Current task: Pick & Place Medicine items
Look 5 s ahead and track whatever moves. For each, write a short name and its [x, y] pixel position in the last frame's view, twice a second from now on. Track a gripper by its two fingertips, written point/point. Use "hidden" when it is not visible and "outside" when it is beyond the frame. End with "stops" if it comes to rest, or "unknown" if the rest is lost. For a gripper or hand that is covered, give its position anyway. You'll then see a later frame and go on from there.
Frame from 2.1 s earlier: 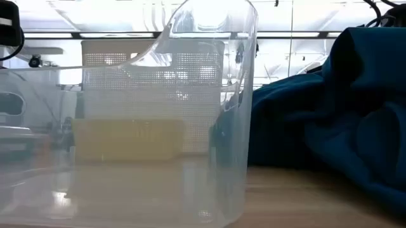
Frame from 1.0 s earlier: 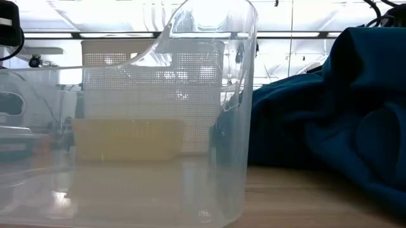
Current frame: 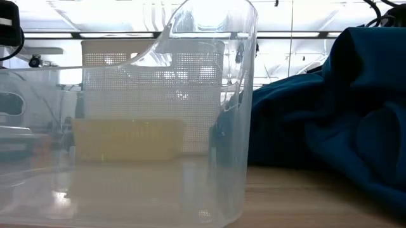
robot's right gripper: [306, 76]/[306, 80] [306, 76]/[306, 80] [306, 76]/[306, 80] [306, 75]/[306, 80] [311, 37]/[306, 46] [312, 35]/[306, 45] [312, 35]/[306, 45] [316, 22]/[310, 31] [331, 3]/[317, 16] outside outside

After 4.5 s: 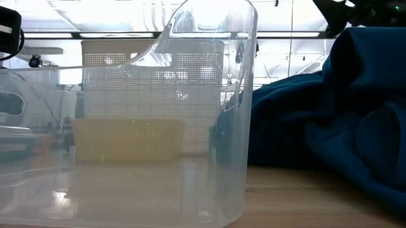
robot's right gripper: outside outside outside outside outside [222, 7]/[224, 27] [220, 30]/[225, 45] [211, 79]/[219, 84] [211, 93]/[219, 94] [213, 121]/[221, 118] [220, 128]/[226, 122]

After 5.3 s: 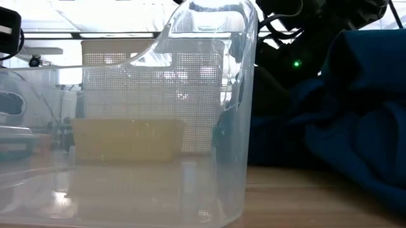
green bandage roll: [226, 137] [226, 137] [226, 137] [226, 137] [226, 137] [226, 137] [223, 131] [210, 101] [197, 72] [195, 64] [200, 71]
robot's right gripper: [220, 127]/[226, 122] [216, 126]/[226, 120] [218, 132]/[229, 125] [220, 145]/[229, 135] [220, 145]/[229, 135] [221, 143]/[228, 136] [222, 142]/[227, 137] [214, 118]/[219, 116] [195, 71]/[202, 75] [177, 34]/[183, 44] [166, 7]/[173, 21]

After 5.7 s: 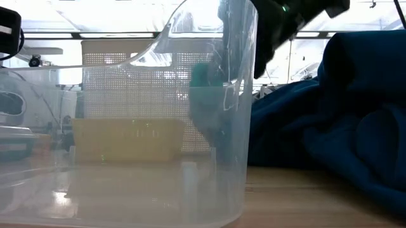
green bandage roll: [207, 80] [217, 111] [221, 135] [217, 140] [213, 137] [196, 142] [192, 143] stops
clear plastic bin: [126, 132] [126, 132] [126, 132] [126, 132] [126, 132] [126, 132] [126, 132] [122, 131] [117, 131] [110, 130] [109, 130]
gray patterned cloth: [238, 117] [245, 125] [249, 130] hidden hidden [246, 123] [246, 121] [246, 121] [246, 122] [245, 127] [245, 128]
robot's right gripper: [204, 82]/[209, 87] [216, 105]/[219, 108] [216, 143]/[219, 142] [213, 139]/[218, 140] [210, 137]/[217, 138] [204, 109]/[211, 113] [192, 78]/[197, 84] [183, 92]/[189, 97] [175, 121]/[182, 121] [186, 139]/[192, 136] [190, 144]/[195, 139]

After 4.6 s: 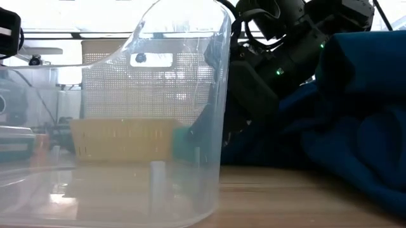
green bandage roll: [193, 144] [191, 146] [190, 145] [188, 126] [183, 87] [170, 57] [154, 33] [145, 65] [141, 96] [142, 113] [140, 128]
clear plastic bin: [109, 130] [109, 130] [109, 130] [109, 130] [109, 130] [109, 130] [109, 130] [109, 130] [103, 127] [98, 124] [98, 124]
gray patterned cloth: [245, 128] [245, 128] [245, 128] [242, 125] [236, 120] [232, 120] stops
robot's right gripper: [186, 140]/[192, 136] [190, 144]/[195, 139] [191, 143]/[195, 140] [188, 126]/[193, 125] [185, 79]/[190, 83] [170, 51]/[176, 56] [154, 21]/[162, 29] [142, 56]/[151, 59] [136, 103]/[147, 101] [140, 114]/[151, 111] [139, 114]/[153, 112]

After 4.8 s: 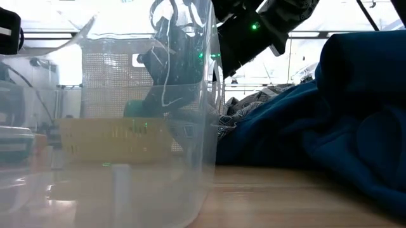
green bandage roll: [144, 118] [135, 142] stops
robot's right gripper: [141, 114]/[152, 112] [136, 113]/[155, 113] [136, 114]/[155, 113] [134, 93]/[152, 95] [161, 56]/[176, 59] [203, 33]/[212, 39] [251, 19]/[251, 28] [285, 20]/[279, 29] [298, 5]/[288, 15] stops

